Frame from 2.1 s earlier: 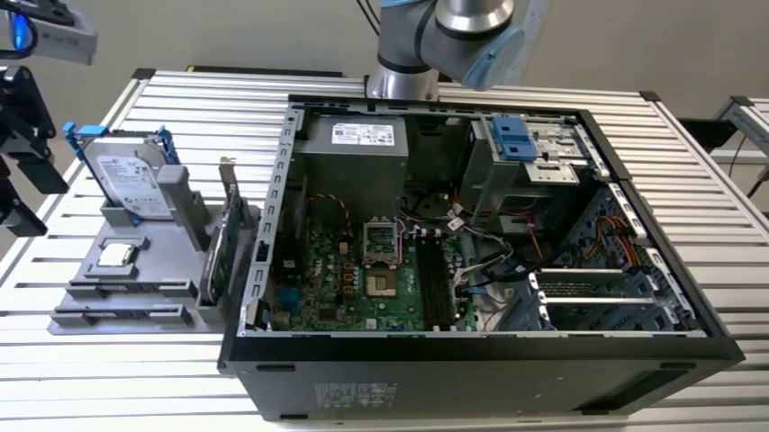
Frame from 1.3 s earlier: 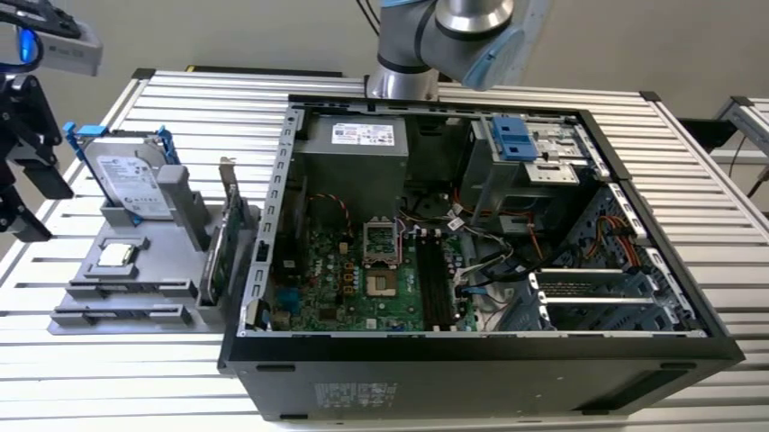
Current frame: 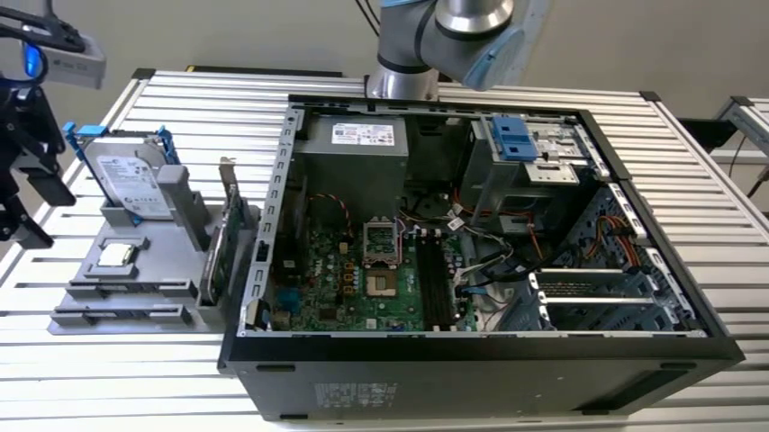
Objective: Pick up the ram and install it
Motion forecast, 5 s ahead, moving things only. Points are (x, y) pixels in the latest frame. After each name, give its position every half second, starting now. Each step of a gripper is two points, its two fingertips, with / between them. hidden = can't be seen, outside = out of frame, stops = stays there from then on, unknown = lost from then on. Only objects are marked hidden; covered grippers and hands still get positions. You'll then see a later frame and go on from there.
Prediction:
gripper: (64, 181)/(22, 258) (64, 184)/(22, 261) (64, 187)/(22, 264) (65, 190)/(23, 267) (67, 193)/(24, 270) (68, 196)/(26, 273) (71, 199)/(29, 276) (74, 203)/(32, 280) (76, 206)/(35, 283) (78, 209)/(38, 285) (80, 212)/(41, 288)

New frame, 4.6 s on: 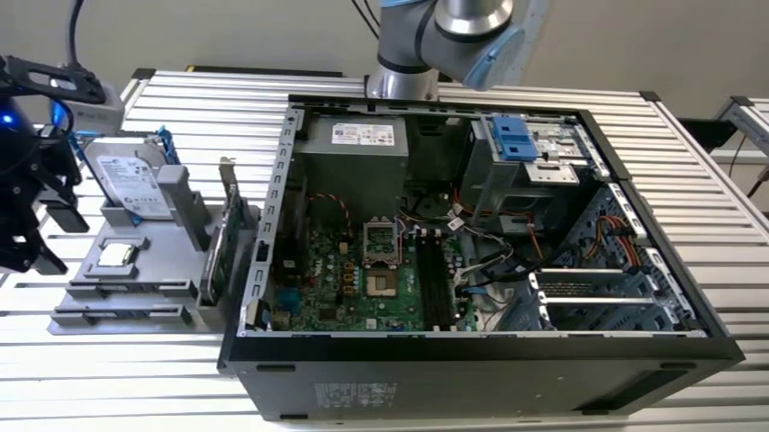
gripper: (78, 209)/(39, 286) (81, 213)/(42, 288) (83, 216)/(45, 292) (86, 220)/(49, 295) (88, 223)/(52, 298) (91, 226)/(55, 301) (93, 229)/(59, 303) (96, 232)/(61, 306) (97, 235)/(64, 308) (99, 237)/(66, 310) (101, 240)/(69, 313)

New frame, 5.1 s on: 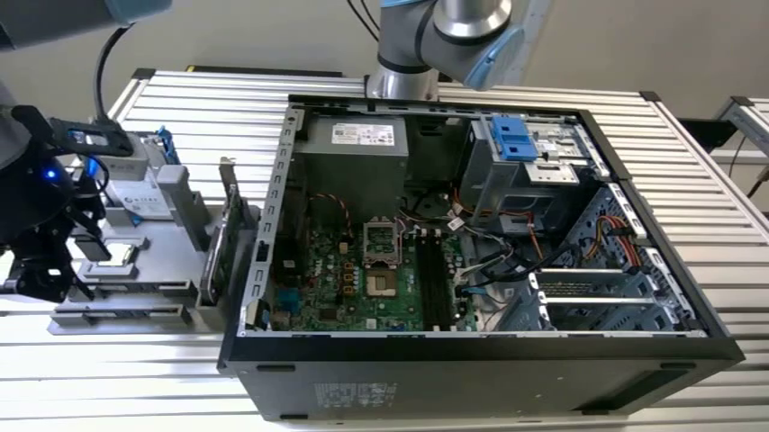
gripper: (101, 240)/(69, 313) (104, 243)/(73, 316) (106, 247)/(76, 319) (108, 250)/(79, 321) (110, 252)/(82, 324) (112, 256)/(85, 326) (114, 259)/(88, 329) (117, 262)/(91, 332) (118, 264)/(93, 334) (120, 267)/(95, 336) (122, 269)/(98, 338)

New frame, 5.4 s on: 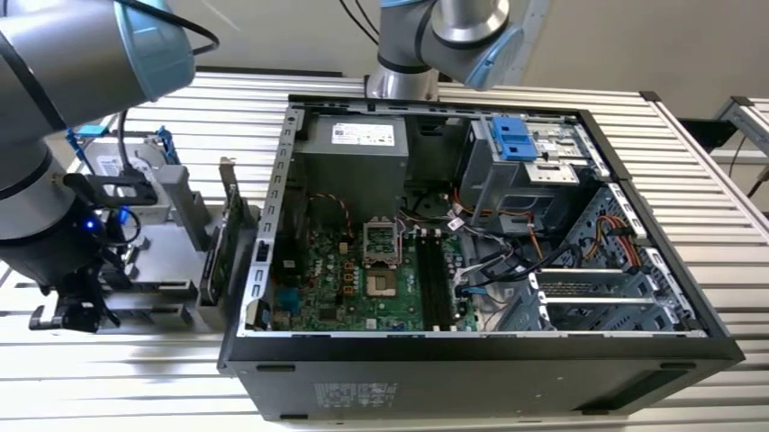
gripper: (123, 272)/(100, 340) (125, 274)/(102, 343) (127, 277)/(104, 345) (128, 280)/(106, 348) (128, 281)/(106, 350) (128, 282)/(106, 350) (127, 282)/(105, 350) (127, 287)/(107, 346) (121, 319)/(121, 319) stops

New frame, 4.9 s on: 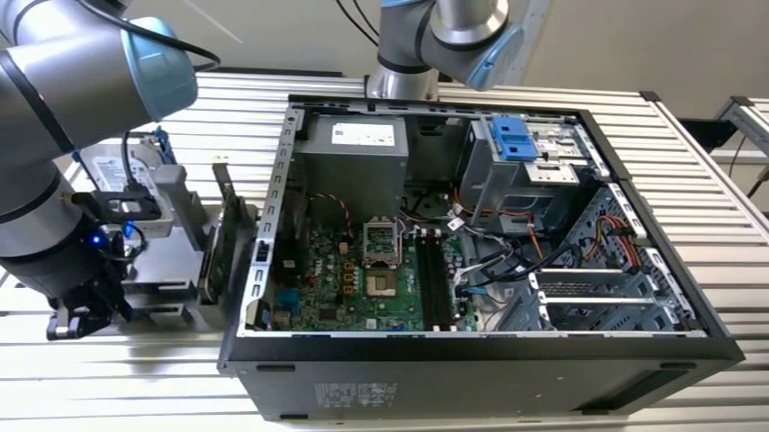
RAM stick: (120, 313) (120, 313) (119, 313) (117, 311) (115, 309) (113, 308) (112, 306) (110, 305) stops
gripper: (121, 319)/(121, 319) (121, 319)/(121, 319) (120, 318)/(120, 318) (119, 316)/(119, 316) (117, 315)/(117, 315) (116, 313)/(116, 313) (113, 311)/(113, 311) stops

